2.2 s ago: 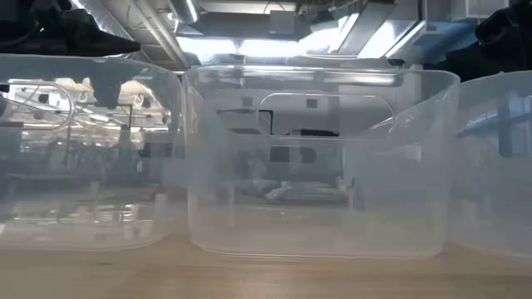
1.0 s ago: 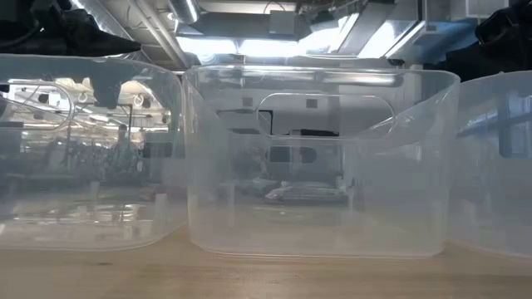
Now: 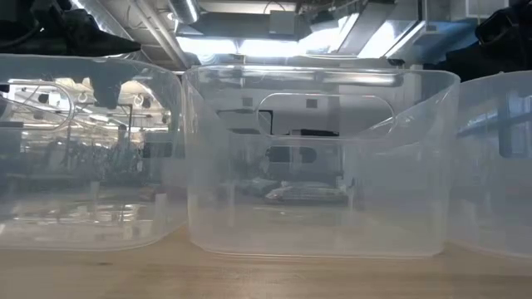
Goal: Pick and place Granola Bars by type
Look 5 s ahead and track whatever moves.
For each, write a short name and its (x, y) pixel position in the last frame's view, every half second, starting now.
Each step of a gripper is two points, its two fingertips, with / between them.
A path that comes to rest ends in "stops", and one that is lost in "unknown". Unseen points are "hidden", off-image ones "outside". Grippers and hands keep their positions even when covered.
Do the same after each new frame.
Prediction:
dark green granola bar: (372, 189) (372, 189) (372, 189) (372, 189) (372, 189) (372, 189) (372, 189) (372, 189) (372, 189) (372, 188) (370, 131)
robot's left gripper: (148, 65)/(140, 48) (148, 65)/(140, 48) (148, 65)/(140, 48) (149, 66)/(142, 50) (152, 71)/(148, 56) stops
robot's right gripper: (445, 59)/(431, 71) (445, 57)/(431, 69) (427, 52)/(419, 65) (416, 57)/(410, 81) outside/(416, 29) (372, 77)/(393, 95) (352, 139)/(380, 150) (363, 190)/(391, 191) (373, 199)/(388, 198) (377, 195)/(383, 195) (366, 129)/(372, 134)

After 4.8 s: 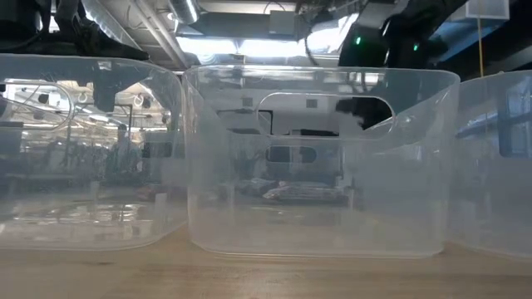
dark green granola bar: (372, 188) (366, 46) hidden hidden (492, 140) (494, 194) (494, 201) stops
robot's left gripper: (152, 73)/(149, 58) (152, 74)/(150, 60) (152, 74)/(150, 59) (152, 74)/(150, 58) (152, 74)/(150, 58) (152, 74)/(150, 58) (152, 74)/(150, 57) (152, 61)/(143, 31) (167, 67)/(163, 43) (202, 110)/(209, 101) (192, 162)/(214, 164)
robot's right gripper: (370, 167)/(376, 168) (355, 35)/(360, 45) outside outside (459, 144)/(469, 144) (452, 177)/(466, 173) (451, 66)/(469, 73) (392, 9)/(403, 16) (406, 59)/(417, 59) (386, 82)/(393, 83) (387, 89)/(391, 87)

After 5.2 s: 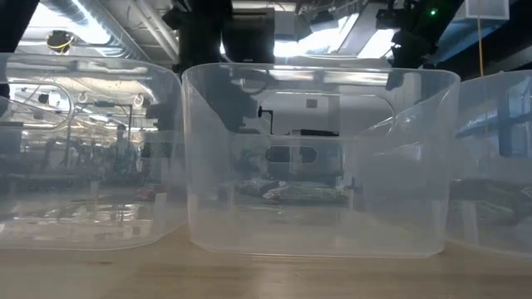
red and blue granola bar: (178, 192) (178, 192) (178, 192) (179, 191) (187, 164) (189, 99) (150, 82) (115, 134) (120, 173) (120, 194) (120, 197)
robot's left gripper: (189, 171)/(213, 174) (194, 175)/(216, 178) (193, 190)/(214, 193) (200, 197)/(211, 199) (204, 178)/(209, 179) (224, 94)/(231, 91) (201, 85)/(210, 80) (174, 156)/(184, 155) (180, 163)/(190, 162) (182, 135)/(205, 129) (211, 80)/(231, 70)
robot's right gripper: (387, 89)/(391, 87) (387, 89)/(391, 88) (387, 89)/(390, 89) (387, 89)/(390, 89) (387, 89)/(390, 89) (377, 84)/(381, 84) (355, 74)/(360, 76) (334, 100)/(336, 101) (325, 118)/(323, 118) (324, 110)/(316, 112) (315, 171)/(306, 170)

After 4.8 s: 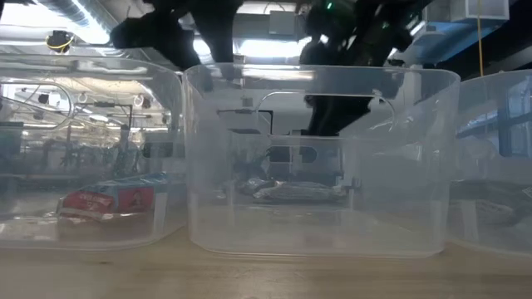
green and orange granola bar: (298, 193) (298, 193) (298, 192) (300, 157) (311, 105) (306, 94) (288, 108) (287, 138) (290, 184) (291, 194) (291, 194)
robot's left gripper: (209, 89)/(229, 79) (213, 81)/(233, 72) (214, 81)/(232, 72) (203, 83)/(222, 75) (156, 87)/(174, 86) (163, 94)/(180, 93) (178, 97)/(193, 96) (183, 97)/(198, 96) (187, 95)/(202, 95) (220, 106)/(245, 101) (210, 142)/(234, 141)
robot's right gripper: (316, 142)/(308, 142) (315, 196)/(307, 191) (312, 197)/(308, 194) (303, 164)/(301, 162) (324, 111)/(318, 112) (329, 92)/(320, 94) (312, 110)/(302, 112) (317, 156)/(306, 156) (331, 147)/(311, 151) (379, 11)/(362, 28) (402, 12)/(392, 25)

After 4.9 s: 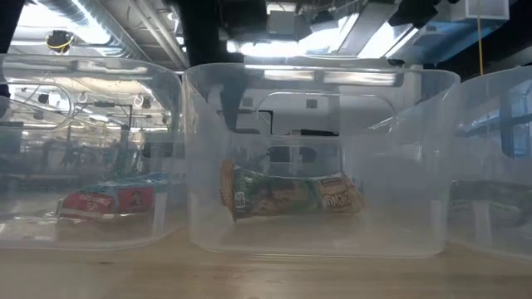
red and blue granola bar: (120, 197) (120, 197) (120, 197) (120, 197) (120, 197) (120, 197) (120, 197) (121, 197) (127, 199) (131, 200) (133, 200)
red and teal granola bar: hidden hidden hidden hidden (241, 164) (212, 97) (152, 93) (130, 156) (114, 173) (93, 188) (83, 194)
robot's left gripper: (208, 131)/(232, 131) (201, 166)/(223, 167) (198, 187)/(219, 187) (201, 191)/(212, 191) (219, 169)/(225, 167) (232, 71)/(238, 64) (178, 123)/(188, 118) (151, 164)/(162, 160) (141, 166)/(155, 161) (158, 118)/(179, 105) (190, 59)/(201, 50)
robot's right gripper: (402, 11)/(392, 24) (394, 23)/(387, 34) (393, 24)/(385, 35) (393, 25)/(386, 36) (385, 40)/(381, 49) (369, 75)/(369, 80) (349, 106)/(352, 108) (347, 123)/(350, 124) (347, 123)/(350, 124) (345, 122)/(348, 123) (336, 118)/(350, 123)

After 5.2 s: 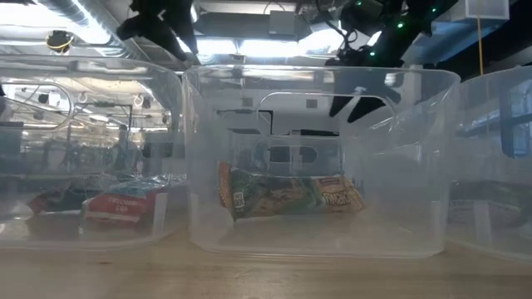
green and orange granola bar: hidden hidden hidden hidden (324, 125) (319, 109) (313, 89) (314, 127) (316, 160) (316, 165) (316, 165)
robot's left gripper: (188, 60)/(197, 54) (186, 69)/(192, 68) (196, 71)/(202, 70) (199, 75)/(205, 73) (202, 84)/(207, 83) (204, 98)/(209, 98) (204, 98)/(209, 97) (207, 98)/(212, 96) (207, 98)/(213, 96) (212, 96)/(216, 94) (243, 132)/(240, 130)
robot's right gripper: (330, 115)/(347, 121) (324, 162)/(346, 167) (323, 188)/(342, 192) (330, 189)/(336, 191) (312, 145)/(317, 147) (287, 73)/(292, 78) (299, 69)/(306, 79) (301, 127)/(312, 136) (299, 104)/(321, 125) (329, 39)/(339, 54) (328, 40)/(338, 53)

